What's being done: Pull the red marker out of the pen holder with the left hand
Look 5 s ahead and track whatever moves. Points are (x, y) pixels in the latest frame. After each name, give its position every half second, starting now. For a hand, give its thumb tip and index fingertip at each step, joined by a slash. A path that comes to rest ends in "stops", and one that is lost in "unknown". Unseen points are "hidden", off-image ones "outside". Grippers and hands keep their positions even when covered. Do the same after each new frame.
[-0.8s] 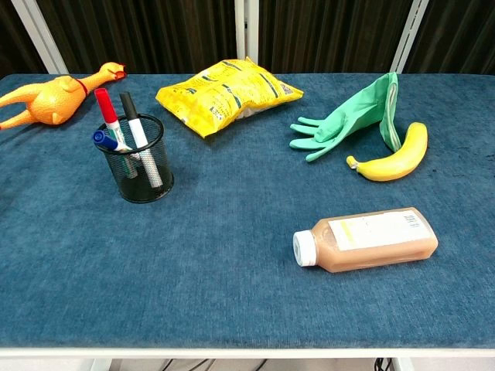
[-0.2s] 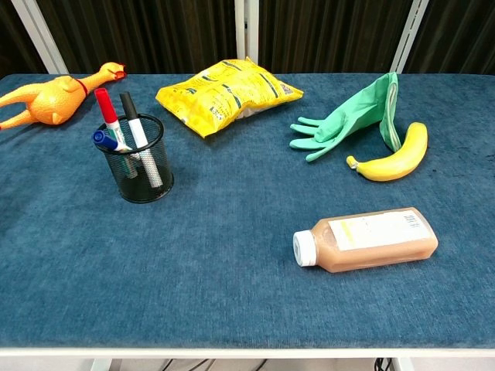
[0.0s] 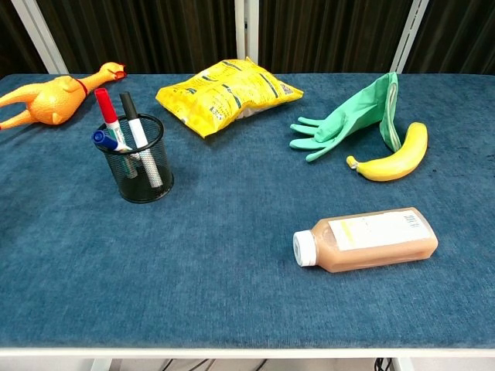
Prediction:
red-capped marker: (117, 134) (117, 134) (117, 134) (117, 134) (117, 134) (117, 134) (117, 130) (111, 116) (81, 76) (39, 62) (28, 114)
five-fingered robot hand: outside (41, 12)/(66, 0) (84, 99)/(115, 61) (93, 104)/(112, 77) (100, 110)/(115, 88) (105, 114)/(116, 95) (107, 113)/(108, 98) (101, 102)/(97, 87) (69, 55)/(63, 43) (27, 32)/(18, 22) (29, 87)/(18, 76)

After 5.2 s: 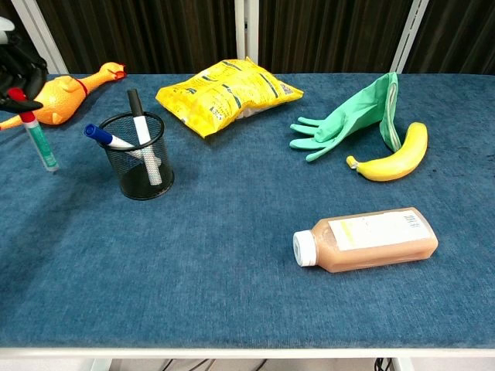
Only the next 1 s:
red-capped marker: (35, 131) (125, 148) (125, 148)
five-fingered robot hand: (41, 105)/(30, 96) (74, 93)/(101, 8) outside

